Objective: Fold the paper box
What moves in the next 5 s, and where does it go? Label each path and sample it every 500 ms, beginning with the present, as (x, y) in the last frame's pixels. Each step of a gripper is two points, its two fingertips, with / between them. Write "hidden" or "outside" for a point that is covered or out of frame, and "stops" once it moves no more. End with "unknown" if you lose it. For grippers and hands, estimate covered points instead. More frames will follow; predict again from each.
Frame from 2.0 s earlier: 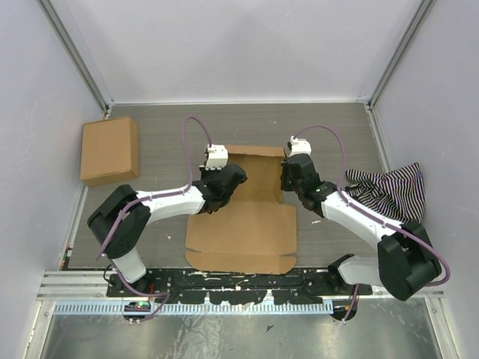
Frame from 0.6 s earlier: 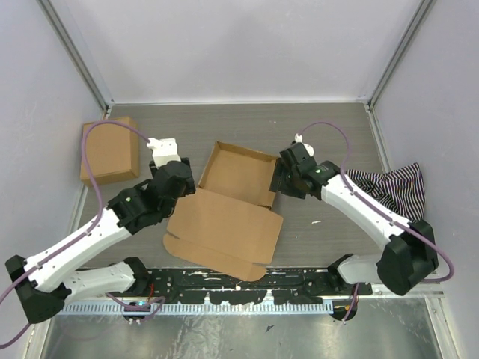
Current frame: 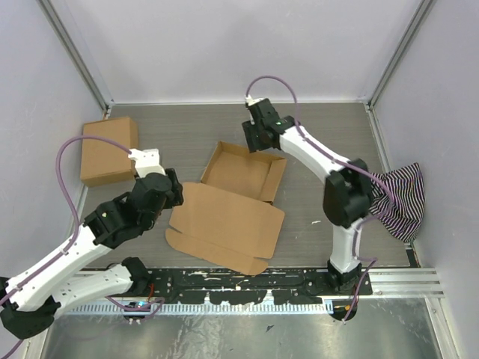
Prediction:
brown cardboard box with hinged lid: (231, 207) (231, 207) (229, 186) (230, 179) stops
robot's left gripper: (165, 187)/(181, 185) (159, 195)/(174, 193) (167, 197)/(183, 196) (175, 206)/(192, 204) (178, 207)/(197, 204) (195, 203)/(211, 201) (195, 205)/(209, 204) (195, 205)/(195, 205) (185, 201)/(198, 202) (186, 200)/(197, 201) (194, 198)/(194, 198)
robot's right gripper: (252, 148)/(265, 144) (246, 149)/(254, 145) (277, 167)/(278, 167) (251, 227)/(266, 226) (269, 189)/(288, 189) (273, 195)/(276, 195) (274, 202)/(275, 202) (271, 205)/(271, 205) (269, 205)/(274, 205) (269, 187)/(272, 187) (271, 187)/(271, 187)

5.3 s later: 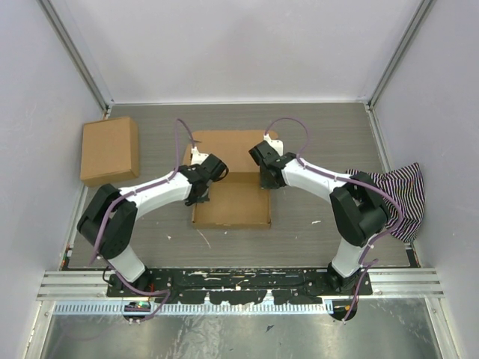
brown cardboard box with hinged lid: (231, 179) (231, 179) (235, 169) (239, 167) (239, 180) (238, 182) (237, 183) (234, 182) stops
robot's left gripper: (194, 198)/(194, 198) (183, 197)/(197, 197) (174, 184)/(193, 181) (182, 167)/(195, 162) (189, 197)/(204, 195) (188, 193)/(200, 192) (198, 196)/(198, 196) (197, 197)/(197, 197) (188, 202)/(199, 203) (175, 188)/(196, 186) (172, 169)/(187, 161)
robot's right gripper: (270, 186)/(270, 186) (269, 186)/(271, 186) (275, 177)/(285, 178) (277, 161)/(288, 164) (267, 193)/(278, 193) (275, 195)/(279, 195) (274, 193)/(275, 193) (270, 190)/(271, 190) (267, 196)/(271, 195) (270, 176)/(285, 177) (279, 158)/(292, 162)

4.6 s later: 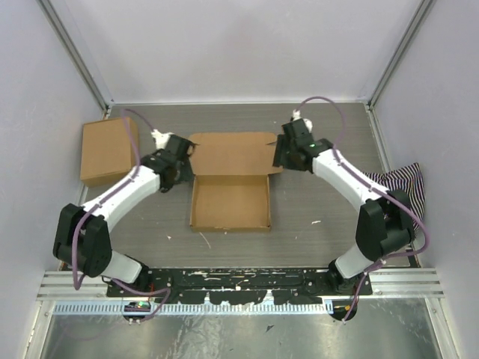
brown cardboard box with hinged lid: (232, 179) (232, 179) (231, 179) (232, 181) (231, 182) (232, 182) (232, 182) (232, 182) (232, 179) (233, 174) (236, 170)
robot's left gripper: (167, 182)/(186, 177) (175, 171)/(189, 162) (181, 168)/(192, 161) (189, 158)/(200, 152) (202, 157)/(214, 153) (202, 158)/(215, 157) (194, 150)/(208, 150) (195, 149)/(202, 149) (198, 147)/(198, 147) (188, 146)/(188, 146) (194, 143)/(194, 143)
robot's right gripper: (277, 164)/(292, 166) (277, 161)/(289, 166) (273, 162)/(281, 165) (273, 157)/(278, 158) (258, 159)/(263, 160) (259, 160)/(264, 160) (265, 155)/(270, 155) (264, 150)/(268, 150) (264, 145)/(270, 145) (274, 128)/(284, 129) (275, 132)/(285, 131)

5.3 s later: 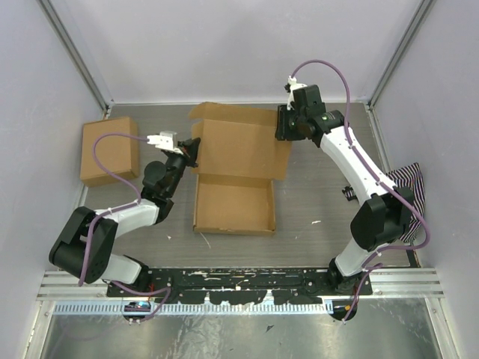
brown cardboard box with hinged lid: (238, 168) (238, 164) (238, 164) (239, 161) (242, 156) (244, 158) (244, 158) (244, 158) (243, 158) (242, 160) (240, 156)
robot's left gripper: (197, 137)/(197, 137) (196, 135)/(196, 135) (197, 135)/(197, 135) (196, 135)/(199, 136) (181, 110)/(194, 111) (198, 130)/(206, 131) (195, 127)/(208, 129) (200, 122)/(206, 123) (205, 124)/(205, 124) (202, 131)/(202, 131) (201, 129)/(201, 129)
robot's right gripper: (277, 136)/(286, 135) (285, 136)/(294, 136) (283, 132)/(291, 132) (280, 137)/(280, 137) (286, 135)/(286, 135) (287, 135)/(287, 135) (287, 135)/(287, 135) (286, 136)/(286, 136) (284, 132)/(286, 131) (285, 133)/(285, 133) (279, 132)/(279, 132)

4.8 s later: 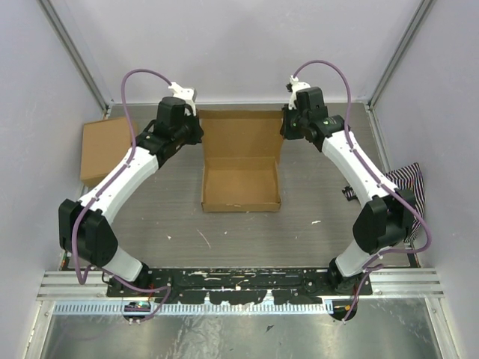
brown cardboard box with hinged lid: (241, 160) (239, 150) (237, 158) (235, 172) (234, 182) (234, 185) (235, 181) (235, 175) stops
robot's left gripper: (202, 132)/(202, 132) (200, 119)/(200, 119) (200, 136)/(200, 136) (192, 155)/(201, 155) (176, 181)/(188, 180) (182, 186)/(197, 184) (195, 182)/(208, 181) (194, 170)/(210, 169) (176, 194)/(195, 192) (182, 196)/(200, 195) (186, 199)/(203, 198)
robot's right gripper: (281, 132)/(281, 132) (279, 121)/(279, 121) (273, 133)/(273, 133) (271, 155)/(275, 154) (279, 186)/(290, 185) (272, 190)/(287, 189) (262, 183)/(274, 182) (262, 169)/(274, 170) (271, 186)/(289, 186) (269, 194)/(287, 194) (266, 196)/(281, 196)

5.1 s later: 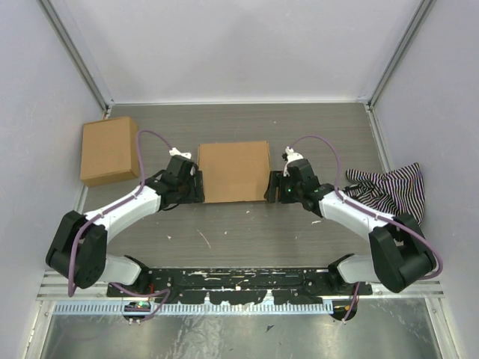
robot's left gripper: (186, 198)/(203, 197) (189, 194)/(205, 193) (195, 193)/(209, 193) (196, 195)/(208, 195) (194, 196)/(206, 196) (193, 197)/(205, 197) (188, 201)/(204, 201) (191, 200)/(206, 199) (187, 194)/(207, 193) (192, 195)/(208, 194) (194, 195)/(203, 195)
robot's right gripper: (266, 196)/(281, 195) (261, 192)/(279, 191) (255, 197)/(271, 194) (259, 194)/(271, 193) (258, 197)/(272, 196) (258, 200)/(271, 200) (258, 199)/(276, 199) (257, 199)/(273, 198) (256, 193)/(273, 192) (257, 196)/(270, 194) (263, 196)/(269, 195)

